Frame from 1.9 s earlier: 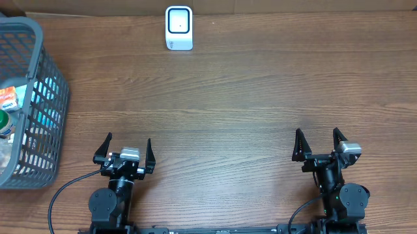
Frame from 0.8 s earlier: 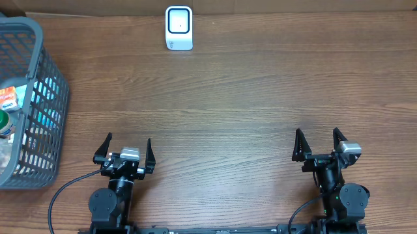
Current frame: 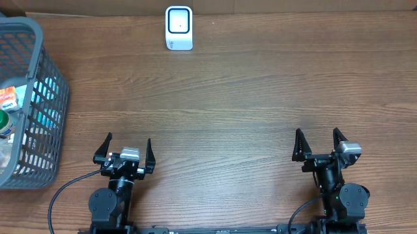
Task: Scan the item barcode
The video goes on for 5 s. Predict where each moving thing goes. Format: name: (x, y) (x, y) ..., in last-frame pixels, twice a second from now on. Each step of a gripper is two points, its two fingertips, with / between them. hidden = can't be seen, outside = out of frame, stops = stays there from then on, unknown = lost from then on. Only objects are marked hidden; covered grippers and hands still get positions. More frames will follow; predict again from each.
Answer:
robot's left gripper: (112, 134)/(148, 140) (110, 134)/(146, 139) (111, 134)/(148, 138) (97, 110)/(139, 114) (108, 86)/(147, 87) (62, 54)/(102, 43) outside outside outside outside outside/(7, 106)

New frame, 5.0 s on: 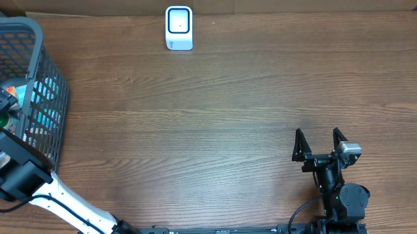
jar with green lid: (3, 123) (5, 121) (0, 98) (43, 38) (137, 55) (190, 74) (208, 85) (212, 87) (211, 92) (211, 98) (217, 98)
robot's left gripper: outside/(7, 106) outside/(9, 111) outside outside/(14, 11) (129, 48)/(153, 44) (188, 61)/(208, 67) (204, 74)/(223, 79) (202, 77)/(222, 76) (200, 90)/(219, 88) (201, 90)/(220, 89) (207, 90)/(226, 89)

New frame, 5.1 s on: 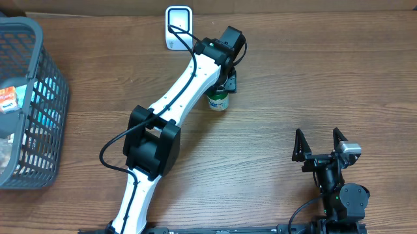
robot's left gripper: (209, 89)/(228, 88) (213, 94)/(232, 94) (208, 97)/(232, 97) (210, 82)/(237, 87) (213, 80)/(235, 97) (214, 89)/(233, 106) (215, 95)/(230, 106) (211, 103)/(229, 104) (212, 107)/(228, 100) (204, 109)/(232, 99) (187, 43)/(225, 39)

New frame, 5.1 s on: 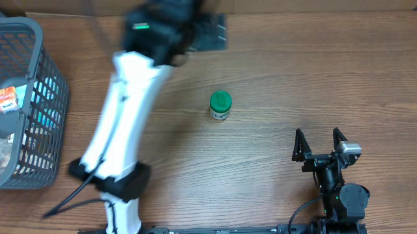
beige and brown snack pouch: (8, 153) (8, 153) (8, 153) (8, 153) (8, 153) (10, 150) (9, 141) (1, 94) (28, 58) (95, 68) (142, 91)
robot's left gripper: (170, 35)/(210, 30) outside/(5, 45) outside outside/(3, 113) (11, 153)/(24, 126) (16, 152)/(20, 146) (15, 143)/(15, 143) outside outside (104, 59)/(104, 59) (142, 80)/(142, 80)

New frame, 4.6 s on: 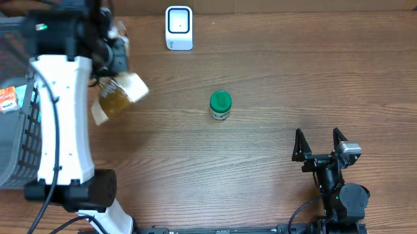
beige and brown snack pouch: (116, 75) (151, 97) (173, 120) (177, 130) stops
robot's left gripper: (116, 72)/(116, 72) (153, 87)/(153, 87) (178, 118)/(178, 118) (172, 117)/(194, 127) (164, 94)/(196, 98) (131, 84)/(167, 79) (71, 49)/(106, 35) outside outside/(10, 92) (23, 119)/(38, 99) (45, 126)/(51, 118)

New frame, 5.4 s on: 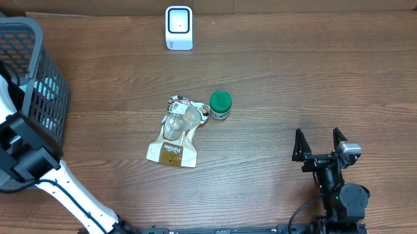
small teal packet: (45, 119) (5, 75) (81, 65) (112, 80) (131, 102) (143, 115) stops
robot's left gripper: (45, 122)/(46, 120) outside (81, 48)/(84, 47) (132, 85)/(135, 84) (144, 106)/(147, 106) (135, 117)/(160, 116) (119, 73)/(149, 71) (114, 76)/(147, 73) (6, 26)/(54, 8) outside outside/(17, 69)

